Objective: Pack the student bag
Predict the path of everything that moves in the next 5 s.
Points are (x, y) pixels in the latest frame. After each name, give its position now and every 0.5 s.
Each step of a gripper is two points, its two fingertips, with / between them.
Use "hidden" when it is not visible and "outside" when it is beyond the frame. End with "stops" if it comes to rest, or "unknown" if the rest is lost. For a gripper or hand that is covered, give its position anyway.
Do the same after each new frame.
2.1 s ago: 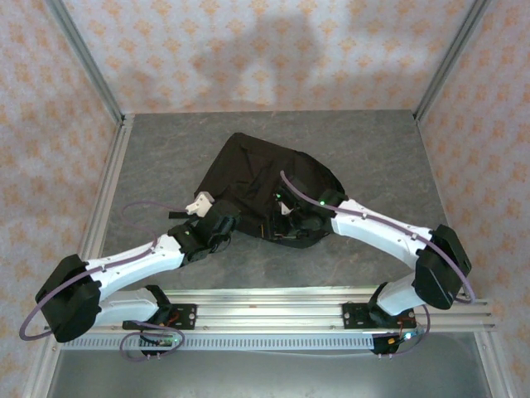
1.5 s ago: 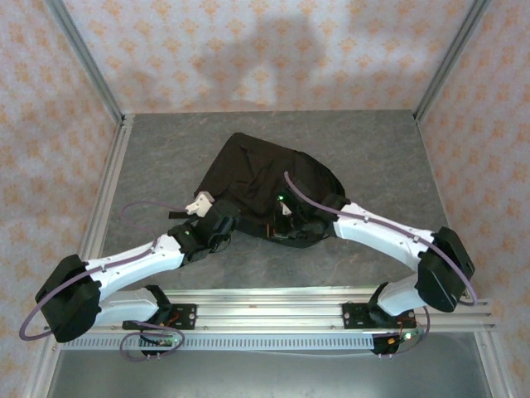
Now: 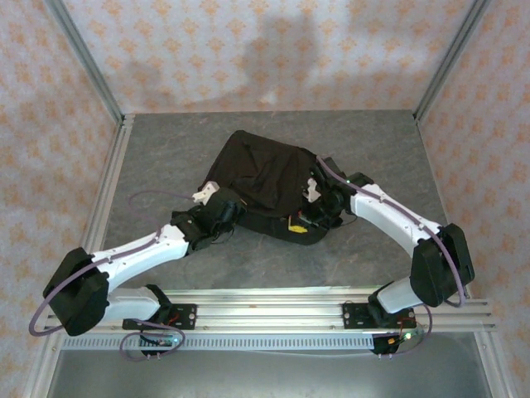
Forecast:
black backpack: (267, 187) (265, 183) (276, 168) (276, 169) (275, 169) (274, 169) (272, 170) (269, 172) (266, 173) (262, 174) (259, 176)
robot's left gripper: (239, 203)/(239, 203) (227, 191)/(227, 191) (232, 174)/(238, 168) (250, 206)/(260, 197) (260, 209)/(263, 206) (259, 208)/(259, 208) (245, 204)/(245, 204) (231, 203)/(237, 200) (250, 221)/(260, 213) (258, 222)/(260, 220) (236, 218)/(236, 218)
robot's right gripper: (292, 229)/(292, 229) (302, 239)/(302, 239) (278, 224)/(278, 224) (273, 222)/(273, 222) (275, 225)/(275, 225) (283, 227)/(283, 227) (294, 226)/(294, 226) (289, 227)/(289, 227) stops

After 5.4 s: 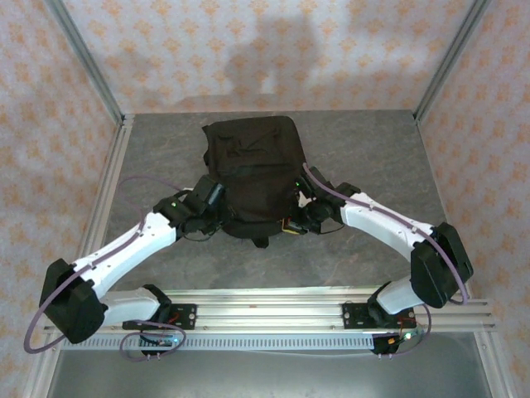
black backpack: (256, 177) (254, 177) (253, 177) (250, 177) (243, 177) (243, 177) (242, 176) (236, 176) (234, 176) stops
robot's left gripper: (224, 218)/(229, 214) (246, 232)/(258, 223) (253, 224)/(256, 222) (229, 221)/(229, 221) (210, 227)/(221, 219) (234, 230)/(247, 219) (242, 224)/(242, 224) (212, 225)/(212, 225) (208, 231)/(220, 222) (220, 234)/(227, 229) (224, 232)/(224, 232)
robot's right gripper: (286, 229)/(286, 229) (285, 228)/(285, 228) (286, 230)/(286, 230) (277, 228)/(277, 228) (269, 230)/(269, 230) (268, 229)/(268, 229) (267, 229)/(267, 229) (262, 226)/(262, 226) (260, 224)/(260, 224) stops

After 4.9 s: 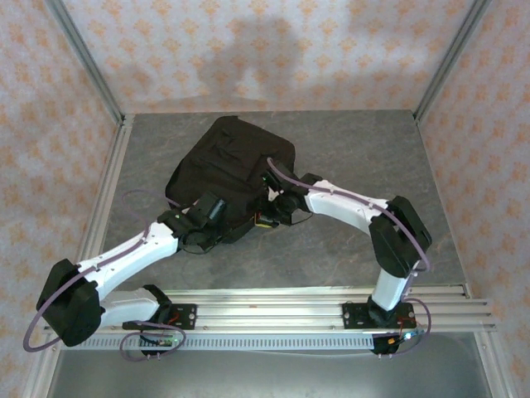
black backpack: (230, 177) (234, 182) (237, 187) (254, 203) (261, 210) stops
robot's left gripper: (224, 232)/(224, 232) (224, 232)/(224, 232) (244, 235)/(244, 235) (289, 244)/(289, 244) (290, 252)/(297, 253) (276, 213)/(304, 218) (190, 158)/(227, 156) (142, 184)/(175, 176) (155, 197)/(185, 194) (159, 189)/(188, 187) (160, 187)/(189, 185)
robot's right gripper: (259, 223)/(259, 223) (266, 214)/(266, 214) (280, 211)/(280, 211) (305, 209)/(321, 216) (326, 193)/(347, 203) (314, 186)/(343, 190) (327, 175)/(361, 172) (344, 168)/(381, 165) (365, 186)/(396, 194) (359, 185)/(386, 191) (358, 180)/(385, 186)

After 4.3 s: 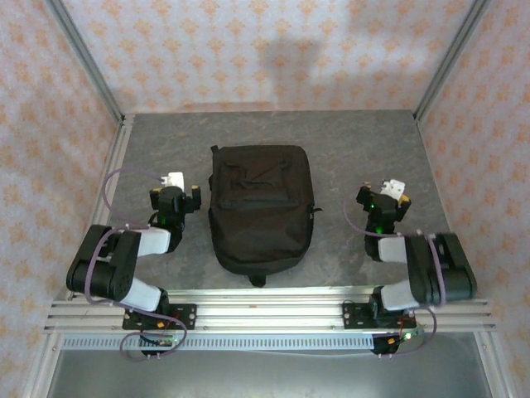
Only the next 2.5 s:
robot's right gripper: (371, 185)/(399, 195) (359, 179)/(386, 186) stops

